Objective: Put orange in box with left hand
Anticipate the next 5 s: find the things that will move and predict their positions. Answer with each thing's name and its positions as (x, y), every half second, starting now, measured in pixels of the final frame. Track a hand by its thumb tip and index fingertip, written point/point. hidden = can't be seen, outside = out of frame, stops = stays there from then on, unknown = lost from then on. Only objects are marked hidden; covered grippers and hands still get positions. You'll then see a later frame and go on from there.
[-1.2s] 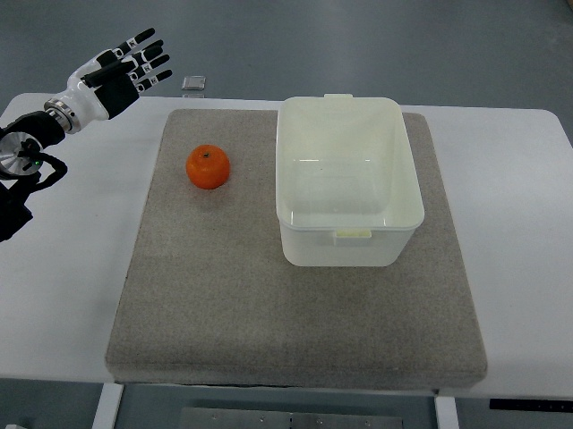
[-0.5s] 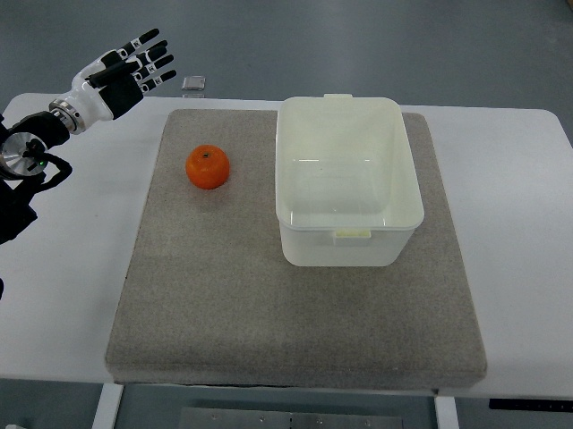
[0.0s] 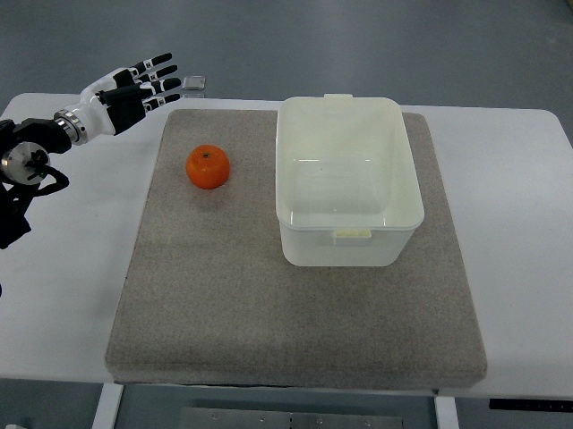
orange: (208, 167) (208, 167) (208, 167) (208, 167) (208, 167) (208, 167) (208, 166) (210, 153) (205, 109) (262, 127) (319, 146)
left robot hand: (179, 82)/(170, 55) (204, 129)/(206, 75) (210, 159)/(228, 97) (211, 163)/(240, 100) (197, 174)/(232, 116) (199, 188)/(238, 132) (202, 191)/(239, 143) (203, 179)/(233, 144) (201, 137)/(230, 99) (252, 155)/(290, 120) (304, 173)/(349, 141)

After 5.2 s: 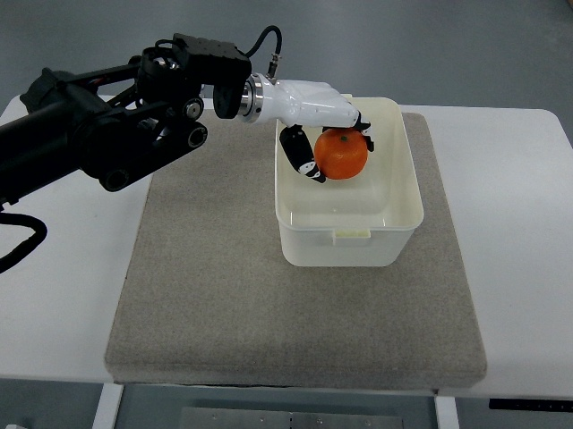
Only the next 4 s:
orange: (341, 153) (342, 169) (356, 166) (366, 161) stops
left robot hand: (324, 181)/(372, 149) (325, 194)/(375, 162) (331, 188)/(391, 137) (322, 137)/(356, 57) (263, 84)/(261, 15) (195, 74)/(189, 41) (170, 81)/(169, 63) (168, 84)/(168, 67) (167, 88)/(166, 71)

